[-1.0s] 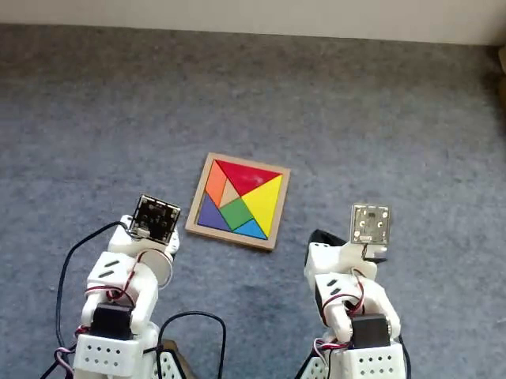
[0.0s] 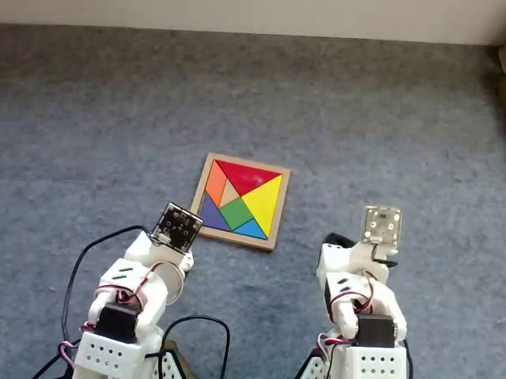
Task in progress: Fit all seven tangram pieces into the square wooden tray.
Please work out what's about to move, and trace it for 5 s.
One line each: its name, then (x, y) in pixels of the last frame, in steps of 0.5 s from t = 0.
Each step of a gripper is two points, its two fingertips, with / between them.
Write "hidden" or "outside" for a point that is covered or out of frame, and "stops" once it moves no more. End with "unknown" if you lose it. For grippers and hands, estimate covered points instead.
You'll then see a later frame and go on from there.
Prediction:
left gripper: (172, 267)/(164, 264) (165, 277)/(157, 274) (158, 292)/(150, 290) (149, 294)/(141, 293) stops
right gripper: (347, 262)/(339, 259) (348, 280)/(340, 278) (348, 296)/(340, 294) stops

